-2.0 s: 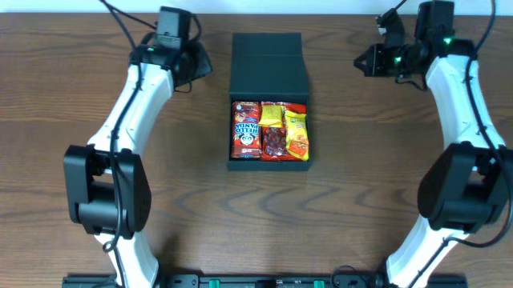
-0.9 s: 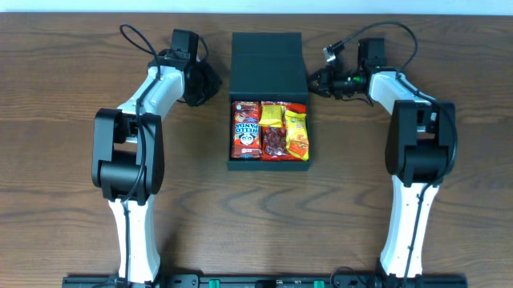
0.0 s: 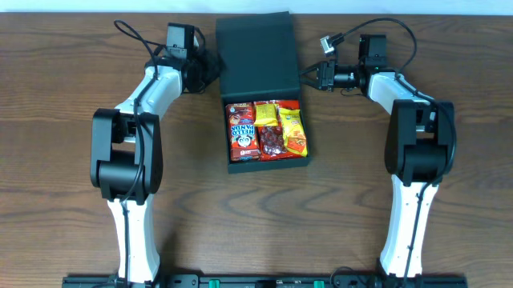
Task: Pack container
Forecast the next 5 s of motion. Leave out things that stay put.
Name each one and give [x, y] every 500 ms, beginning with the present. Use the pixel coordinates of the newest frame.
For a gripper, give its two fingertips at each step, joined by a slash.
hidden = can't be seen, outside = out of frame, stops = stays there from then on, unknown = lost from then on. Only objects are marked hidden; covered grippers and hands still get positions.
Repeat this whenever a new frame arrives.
dark green box with hinged lid: [261, 93] [269, 89] [271, 87] [270, 99] [268, 113] [266, 127] [265, 138] stops
robot's left gripper: [218, 70]/[219, 70] [235, 54]/[236, 54] [241, 41]/[241, 41] [243, 25]/[244, 25] [247, 35]/[247, 35] [246, 50]/[246, 50] [247, 95]/[248, 95] [267, 129]/[268, 129] [265, 146]/[266, 146] [266, 148]/[266, 148] [252, 145]/[253, 145]
robot's right gripper: [295, 76]/[295, 76] [294, 73]/[294, 73] [293, 53]/[293, 53] [286, 53]/[286, 53] [275, 57]/[275, 57] [304, 57]/[304, 57] [338, 62]/[338, 62] [361, 109]/[361, 109] [310, 199]/[310, 199] [297, 178]/[297, 178] [290, 170]/[290, 170]

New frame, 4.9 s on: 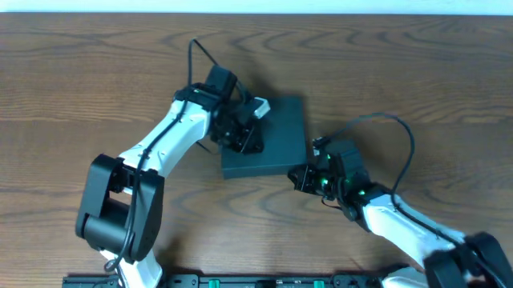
robot's left gripper: [261, 149]/[262, 149] [192, 122]/[222, 135] [187, 124]/[221, 140] [150, 133]/[194, 150] [116, 183]/[164, 189] [133, 188]/[174, 189] [136, 184]/[175, 183] stops
robot's right gripper: [289, 175]/[289, 175] [302, 136]/[338, 135] [305, 135]/[343, 133] [306, 138]/[343, 137] [305, 138]/[343, 137] [305, 138]/[343, 137] [305, 138]/[343, 137] [305, 138]/[343, 137] [310, 144]/[349, 142] [370, 183]/[417, 182] [355, 190]/[397, 191]

